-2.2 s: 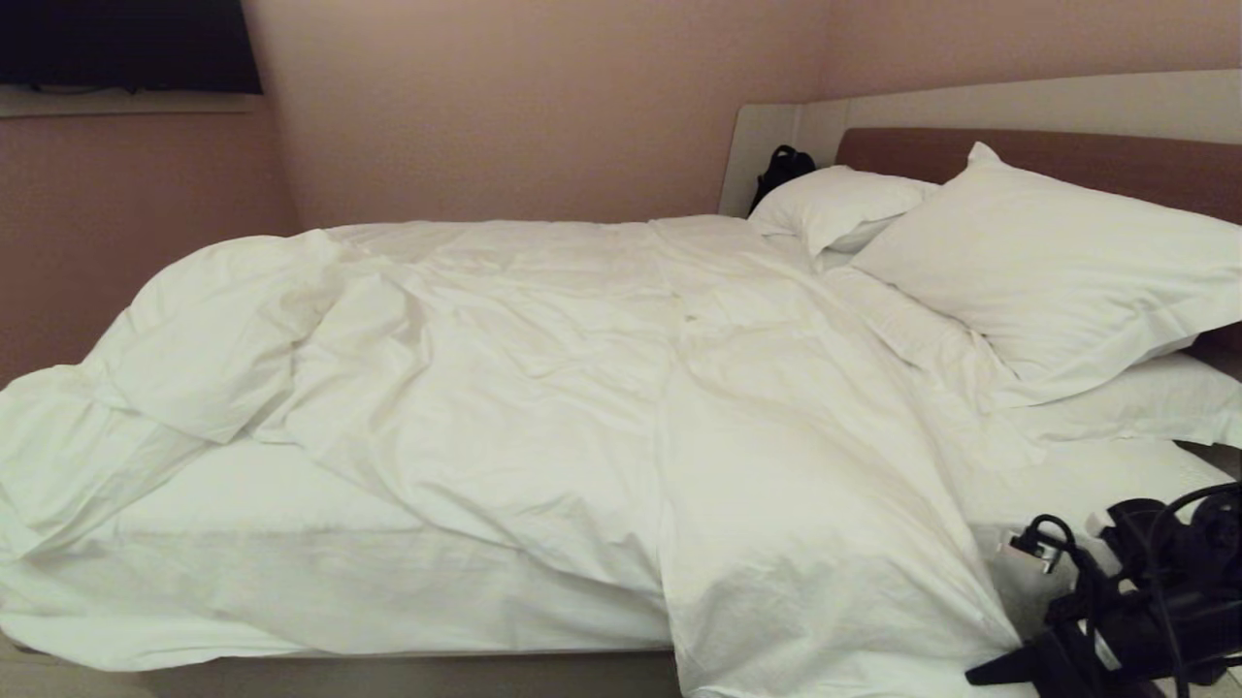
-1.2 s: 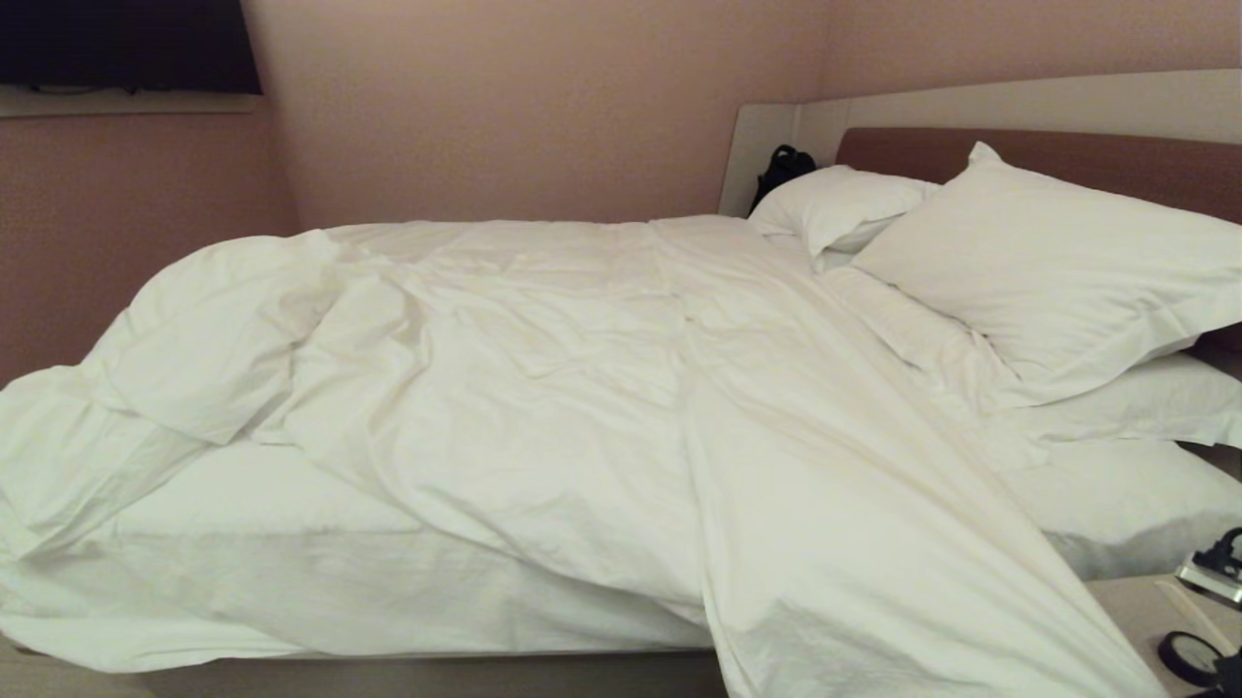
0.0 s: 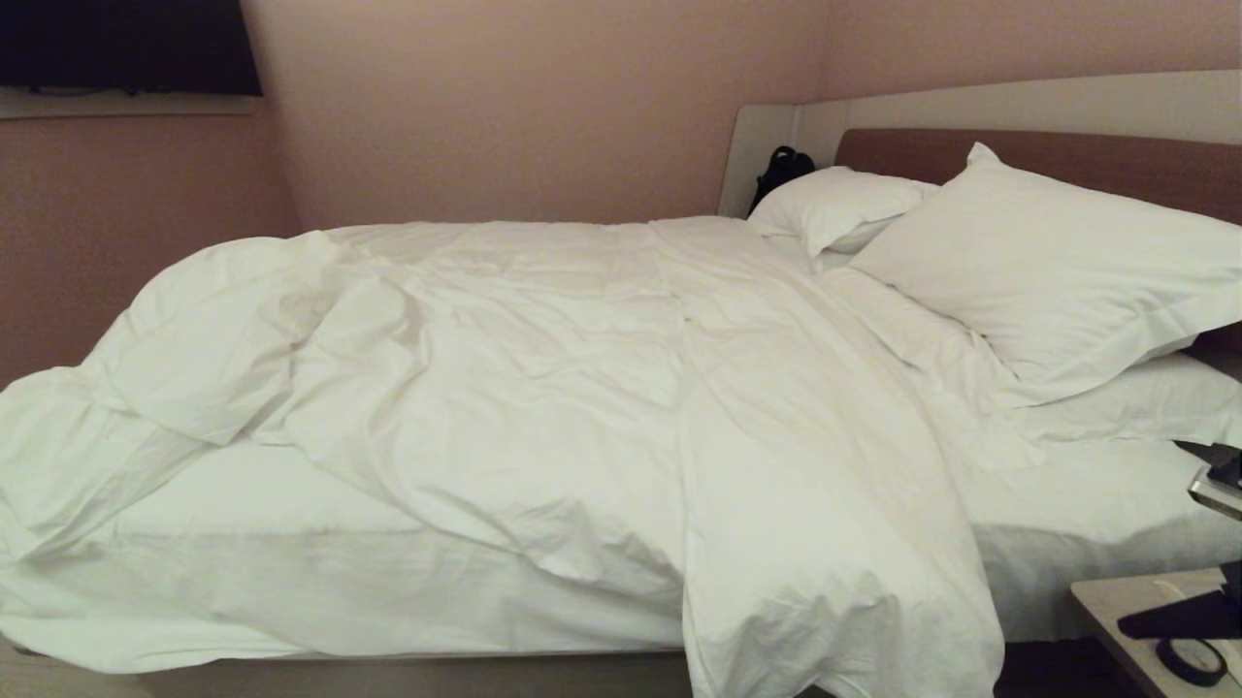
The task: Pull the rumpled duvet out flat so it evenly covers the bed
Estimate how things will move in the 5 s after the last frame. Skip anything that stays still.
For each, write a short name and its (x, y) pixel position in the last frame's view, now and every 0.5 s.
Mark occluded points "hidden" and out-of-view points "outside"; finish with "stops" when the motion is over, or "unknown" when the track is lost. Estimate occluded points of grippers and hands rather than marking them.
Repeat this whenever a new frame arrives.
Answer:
robot's right gripper: (1163, 628) (1058, 528) (1013, 496) (1001, 502) (978, 503) (949, 504) (941, 509) (934, 509) (935, 508) stops

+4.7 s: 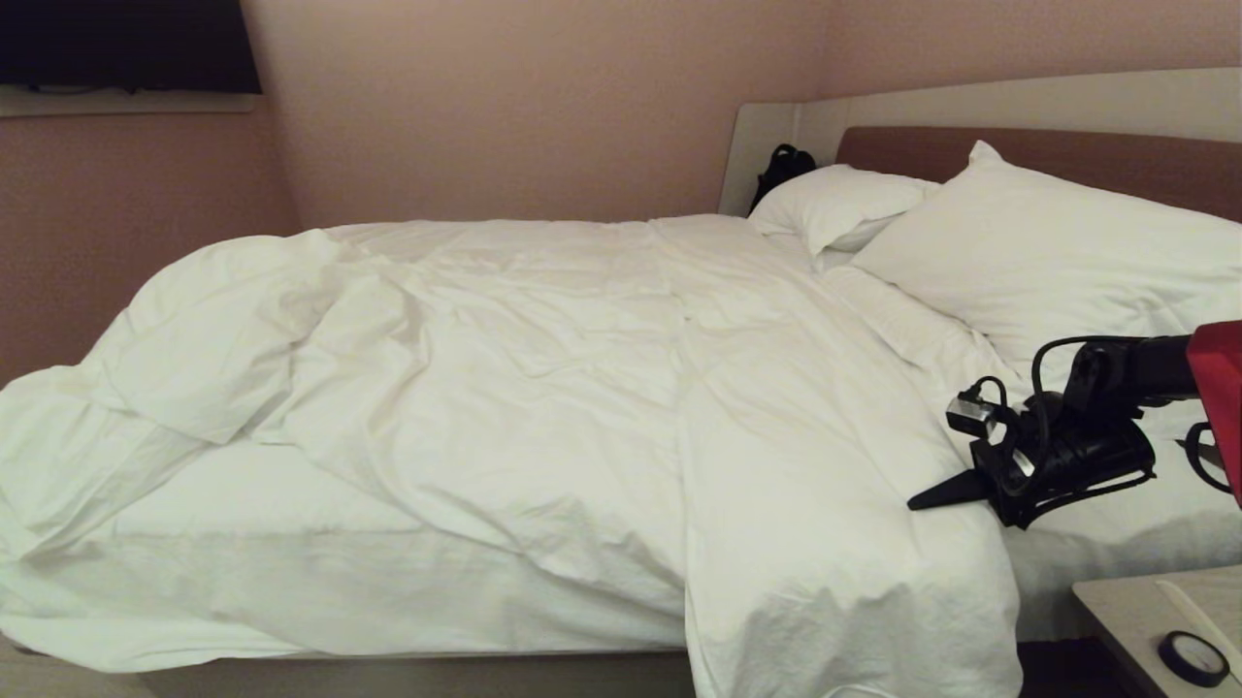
white duvet: (571, 419) (572, 419) (577, 419) (582, 419) stops
robot's right gripper: (939, 504) (943, 498) (967, 493) (985, 485) (1000, 484) (1013, 480) (1021, 479) (1029, 479) stops

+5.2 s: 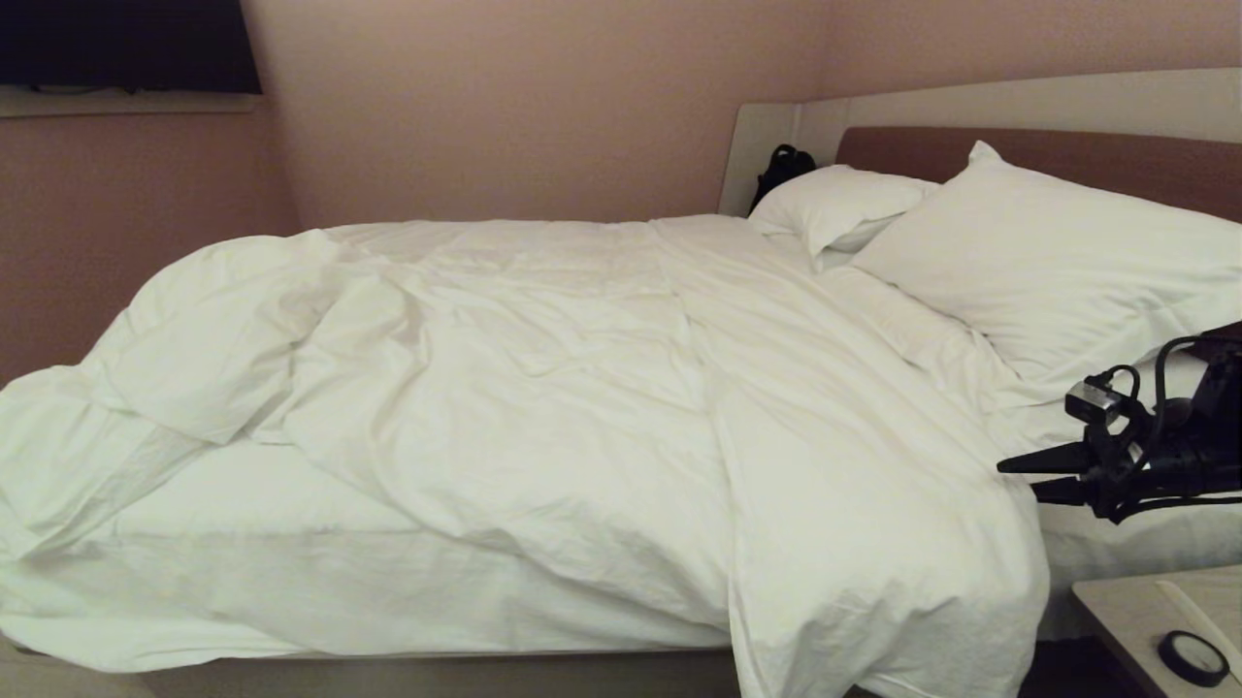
robot's right gripper: (1033, 480) (1056, 452) (1110, 413) (1071, 348) (1020, 326) (1154, 381) outside outside outside stops

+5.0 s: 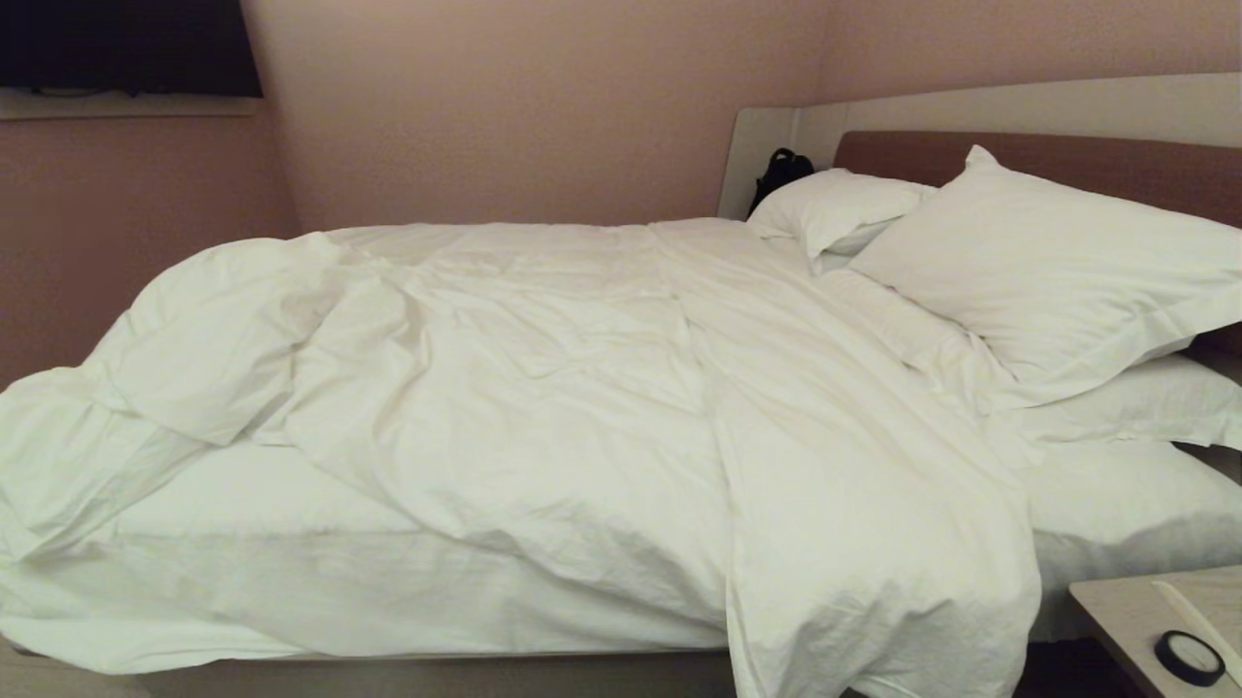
white duvet: (580, 421) (580, 421) (580, 421) (580, 421) (580, 421) (580, 421) (580, 421) (580, 421) (598, 421) (658, 421) (729, 421)

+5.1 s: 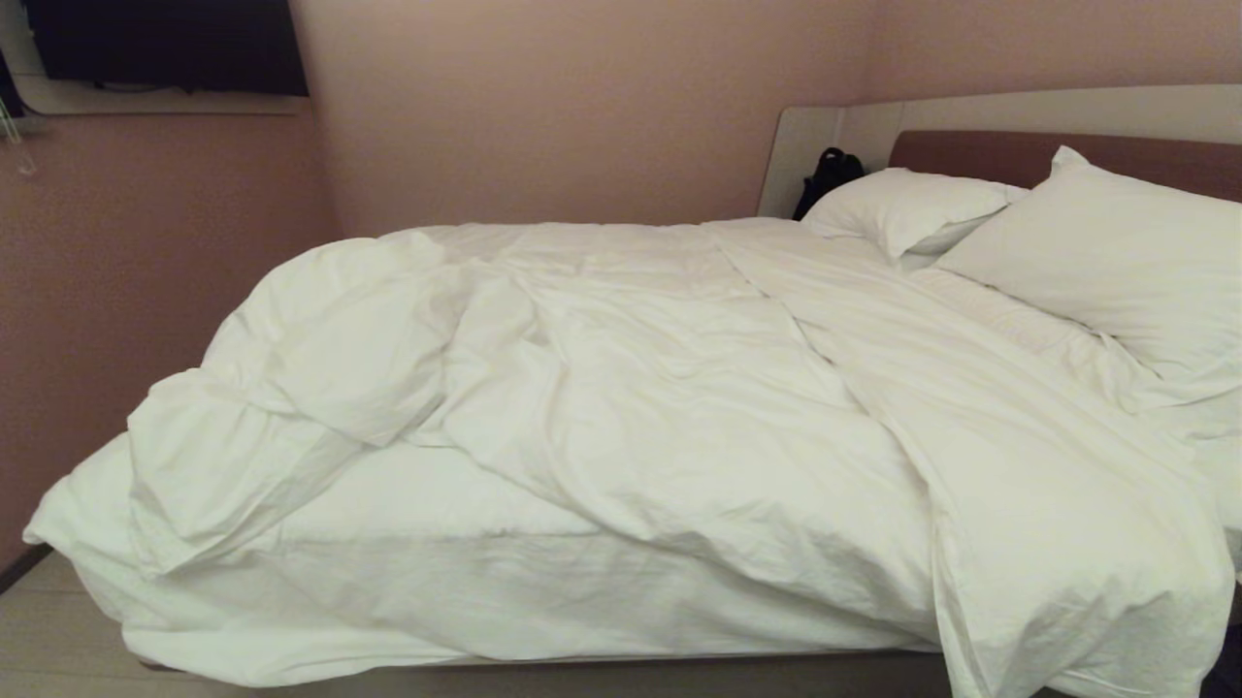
white duvet: (747, 421) (785, 415) (812, 405) (830, 393) (846, 383) (865, 377) (884, 373) (904, 369) (929, 368) (940, 368) (943, 367)

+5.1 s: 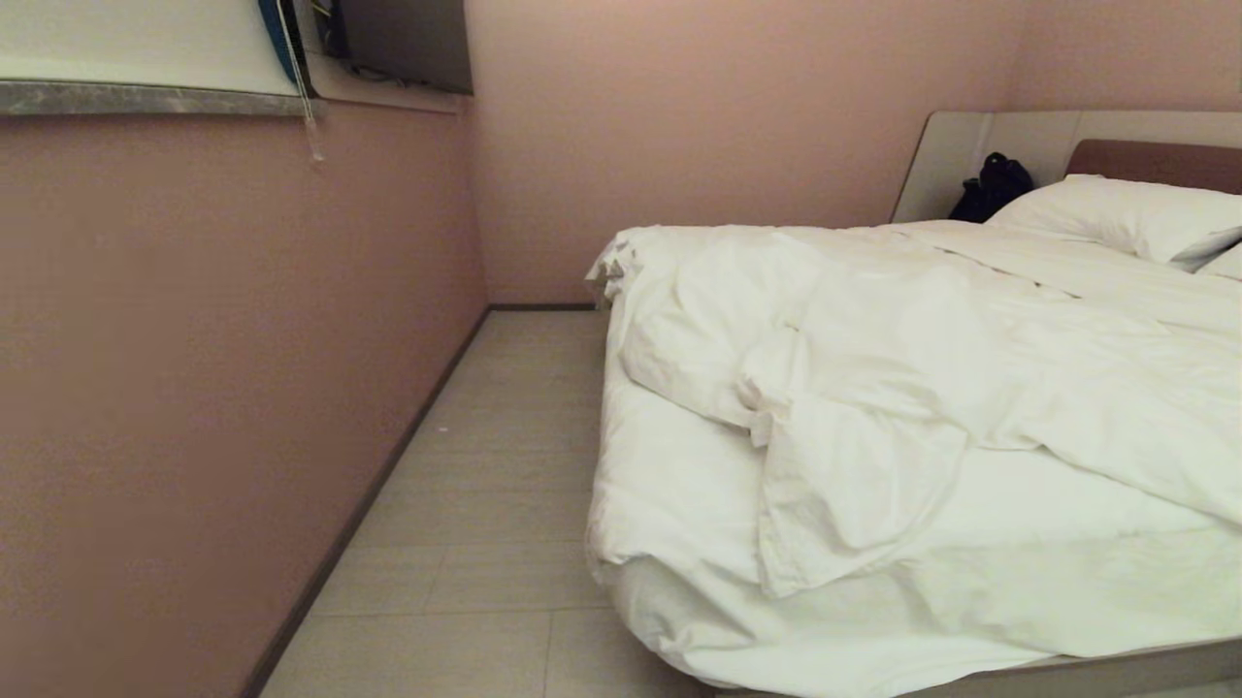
white duvet: (943, 366) (957, 368) (962, 377) (967, 392) (972, 409) stops
robot's right gripper: outside outside outside outside outside outside outside outside (1102, 505) (998, 368) (994, 395)

